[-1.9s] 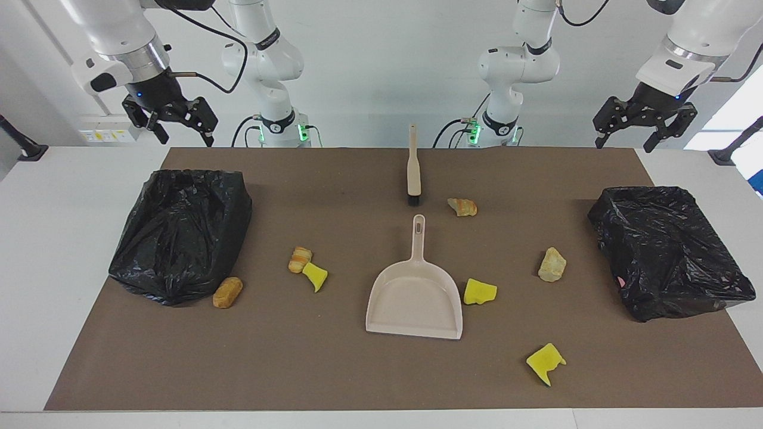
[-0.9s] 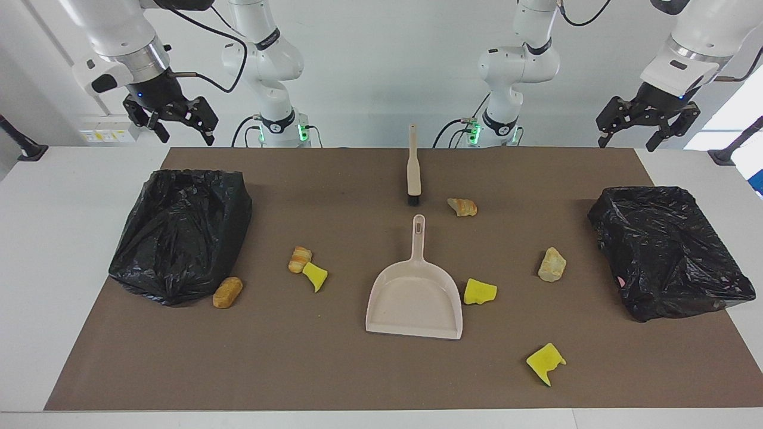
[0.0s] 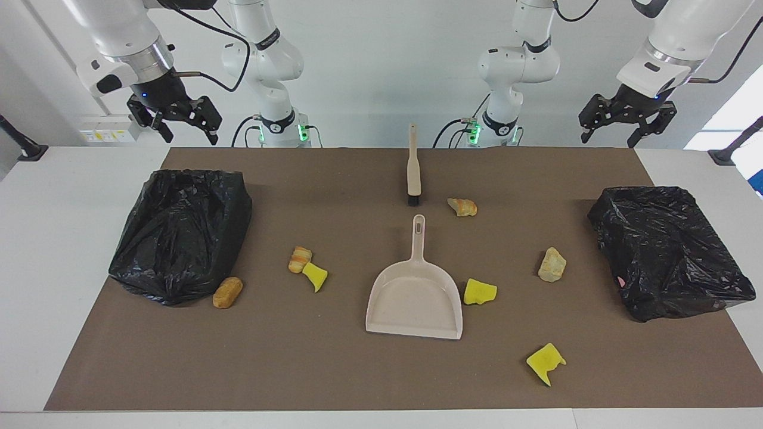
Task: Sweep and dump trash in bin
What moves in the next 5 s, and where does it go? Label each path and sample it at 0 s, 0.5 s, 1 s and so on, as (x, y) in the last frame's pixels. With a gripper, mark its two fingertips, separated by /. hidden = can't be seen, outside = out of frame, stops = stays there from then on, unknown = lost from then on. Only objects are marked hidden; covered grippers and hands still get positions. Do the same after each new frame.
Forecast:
beige hand brush: (414, 168) (414, 168) (414, 168) (414, 168) (414, 168) (414, 168) (414, 168) (414, 168) (413, 168) (418, 170) (448, 184)
robot's left gripper: (587, 140)/(631, 144) (503, 152)/(541, 157) (440, 154)/(474, 158) (416, 151)/(445, 155) (402, 143)/(430, 147) (399, 142)/(425, 144) (401, 140)/(424, 142) (403, 140)/(421, 141) (406, 141)/(418, 142) (410, 141)/(417, 142) (435, 151)/(443, 151)
robot's right gripper: (172, 140)/(213, 142) (171, 140)/(213, 142) (169, 140)/(211, 142) (172, 140)/(214, 142) (181, 145)/(224, 145) (188, 153)/(230, 152) (223, 195)/(265, 191) (246, 218)/(287, 214) (259, 222)/(299, 219) (260, 224)/(300, 221) (290, 225)/(329, 224)

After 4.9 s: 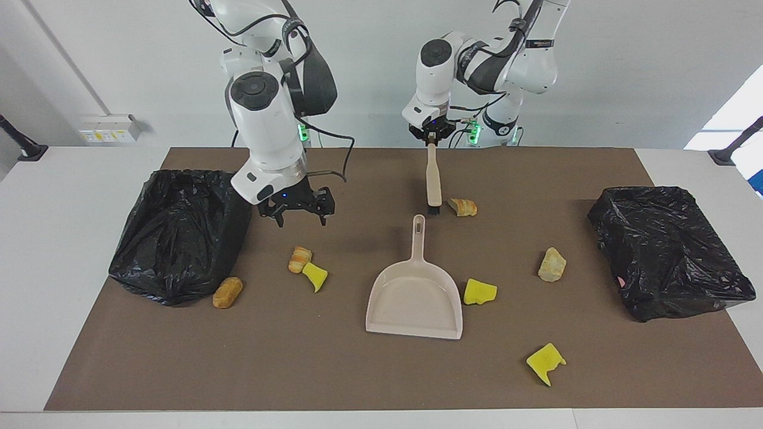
beige hand brush: (433, 176) (493, 208) (536, 239) (578, 265) (603, 298) (600, 340) (579, 351) (542, 325) (512, 278) (493, 229) (510, 225)
beige dustpan: (415, 292) (415, 292) (415, 292) (415, 292) (414, 292) (412, 291) (380, 270) (371, 249) (372, 239) (372, 251) (373, 251)
notched yellow sponge piece: (546, 362) (546, 362) (546, 362) (546, 362) (546, 362) (546, 362) (544, 360) (515, 330) (486, 283) (463, 242) (464, 243)
yellow sponge chunk: (479, 292) (479, 292) (479, 292) (479, 292) (479, 292) (479, 292) (479, 292) (476, 290) (464, 282) (436, 266) (436, 266)
robot's left gripper: (425, 144)/(433, 144) (492, 171)/(501, 171) (553, 205)/(564, 207) (598, 226)/(610, 229) (618, 269)/(630, 274) (614, 299)/(626, 305) (600, 312)/(611, 318) (570, 287)/(579, 294) (529, 239)/(536, 246) (522, 196)/(529, 202) (540, 192)/(550, 194)
robot's right gripper: (279, 224)/(318, 223) (331, 231)/(368, 230) (384, 232)/(418, 232) (400, 241)/(430, 241) (407, 243)/(422, 243) (401, 239)/(413, 239) (346, 216)/(357, 212) (326, 214)/(333, 206) (321, 221)/(325, 211) (325, 236)/(328, 226) (327, 238)/(328, 228)

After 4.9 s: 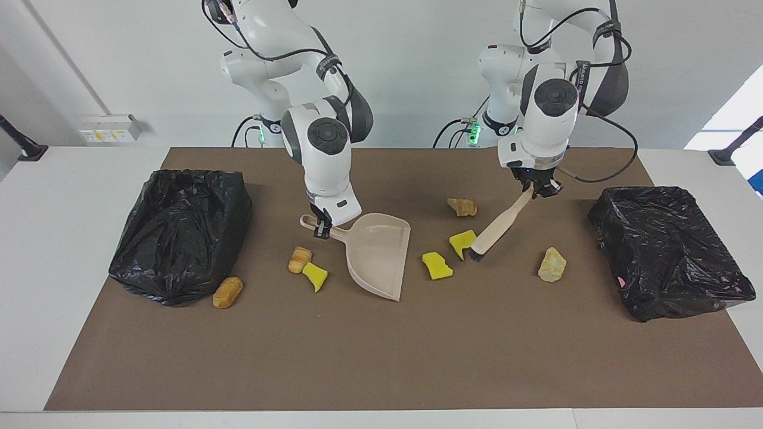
beige hand brush: (502, 224) (567, 234) (586, 244) (555, 245) (497, 243) (443, 227) (408, 212) (412, 208) (436, 192) (470, 188) (496, 179)
beige dustpan: (372, 251) (378, 244) (379, 243) stops
notched yellow sponge piece: (464, 243) (464, 243) (464, 243) (464, 243) (464, 243) (426, 229) (373, 232) stops
yellow sponge chunk: (436, 266) (436, 266) (436, 266) (436, 266) (436, 266) (407, 254) (375, 250) stops
pale bread chunk: (552, 265) (552, 265) (552, 265) (532, 265) (483, 266) (426, 252) (389, 240) (392, 242) (398, 248) stops
robot's left gripper: (537, 192)/(547, 194) (557, 194)/(566, 193) (563, 209)/(572, 207) (531, 211)/(540, 209) (484, 204)/(493, 204) (443, 191)/(452, 192) (414, 176)/(422, 178) (409, 169)/(417, 171) (438, 149)/(447, 149) (478, 148)/(486, 146) (474, 148)/(481, 145)

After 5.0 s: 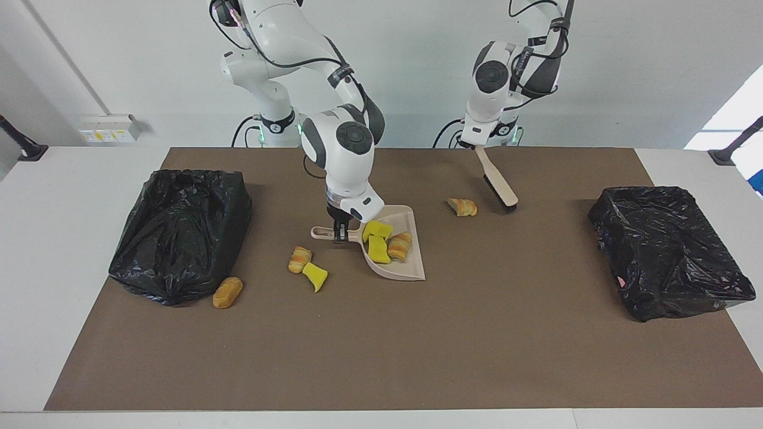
beige hand brush: (497, 179) (470, 186) (439, 205) (412, 213) (399, 206) (407, 196) (415, 187) (401, 168) (392, 160) stops
beige dustpan: (385, 242) (385, 242) (385, 242) (385, 243) (385, 244) (379, 246) (367, 252) (303, 251) (263, 248) (183, 224) (145, 213)
notched yellow sponge piece: (377, 230) (377, 230) (377, 230) (374, 231) (370, 233) (365, 235) (355, 238) (294, 233) (255, 230) (176, 204) (139, 191)
yellow sponge chunk: (378, 249) (378, 249) (378, 250) (383, 257) (388, 263) (382, 266) (369, 273) (301, 274) (258, 272) (169, 246) (127, 233)
pale bread chunk: (399, 245) (399, 245) (398, 246) (393, 250) (388, 252) (383, 254) (372, 260) (310, 259) (270, 259) (185, 235) (145, 223)
golden croissant piece: (463, 207) (458, 210) (435, 227) (404, 241) (388, 244) (384, 246) (373, 252) (311, 250) (271, 248) (190, 223) (151, 210)
robot's left gripper: (472, 148)/(480, 145) (434, 153)/(440, 150) (413, 183)/(420, 180) (394, 181)/(402, 181) (391, 171)/(399, 171) (402, 159)/(410, 158) (404, 148)/(412, 148) (391, 136)/(399, 135) (385, 131)/(392, 131) stops
robot's right gripper: (338, 242)/(338, 233) (338, 243)/(338, 233) (338, 243)/(338, 233) (338, 243)/(338, 234) (336, 245)/(335, 235) (335, 245)/(334, 236) (311, 250)/(312, 240) (247, 244)/(250, 233) (160, 229)/(166, 219) (97, 202)/(105, 191) (72, 192)/(81, 182)

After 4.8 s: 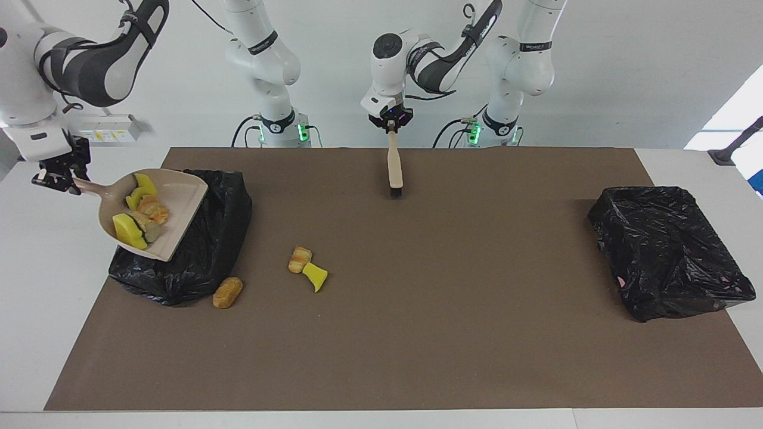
beige dustpan: (147, 211) (144, 214) (150, 214) (142, 211) (142, 210) (138, 191) (145, 184) (180, 202) (218, 219) (276, 241) (350, 263)
notched yellow sponge piece: (141, 189) (139, 193) (152, 195) (152, 196) (177, 213) (189, 223) (190, 223) (190, 223) hidden (190, 223) (190, 223)
yellow sponge chunk: (129, 231) (127, 235) (142, 239) (144, 239) (182, 256) (192, 248) (192, 248) (192, 248) hidden (192, 248) (192, 248)
pale bread chunk: (147, 222) (145, 225) (157, 224) (158, 225) (187, 237) (206, 238) (206, 238) hidden hidden (206, 238) (206, 238)
golden croissant piece: (153, 209) (151, 212) (164, 214) (164, 214) (191, 224) (211, 226) (211, 226) hidden hidden (211, 226) (211, 226)
robot's left gripper: (386, 132)/(394, 132) (381, 134)/(400, 134) (394, 160)/(425, 162) (468, 165)/(505, 170) (551, 129)/(594, 133) (563, 140)/(607, 143) stops
robot's right gripper: (76, 193)/(84, 183) (79, 192)/(87, 182) (76, 184)/(85, 174) (73, 178)/(82, 167) (81, 169)/(91, 160) (74, 148)/(85, 139) (83, 139)/(95, 130) (139, 155)/(151, 148) (202, 167)/(215, 163) (280, 191)/(293, 189) (354, 209)/(366, 209)

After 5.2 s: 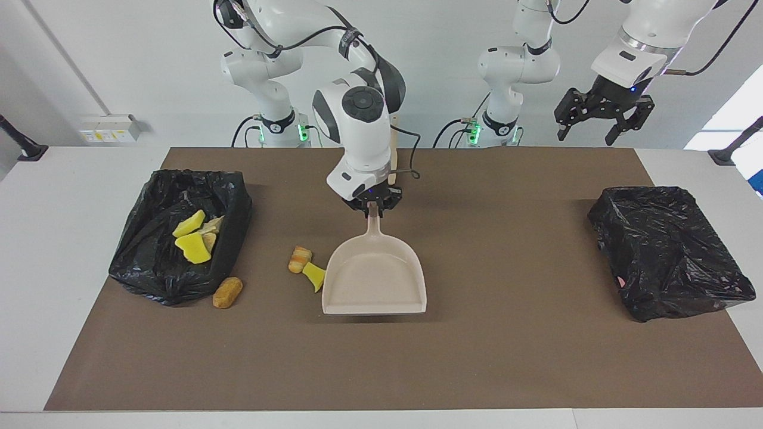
beige dustpan: (374, 269) (394, 287) (401, 295) (402, 297) stops
robot's left gripper: (564, 138)/(608, 142) (564, 138)/(608, 142) (564, 139)/(608, 143) (563, 143)/(609, 147) (537, 175)/(581, 181) (491, 209)/(532, 218) (451, 220)/(490, 228) (423, 239)/(459, 246) (406, 247)/(441, 253) (391, 259)/(424, 263) (407, 266)/(419, 268)
robot's right gripper: (371, 218)/(383, 218) (398, 245)/(409, 245) (389, 245)/(419, 245) (367, 210)/(404, 212) (368, 167)/(402, 168) (373, 146)/(404, 147) (379, 134)/(407, 137) (382, 139)/(409, 142) (382, 141)/(404, 144) (391, 142)/(398, 144) (378, 134)/(385, 136)

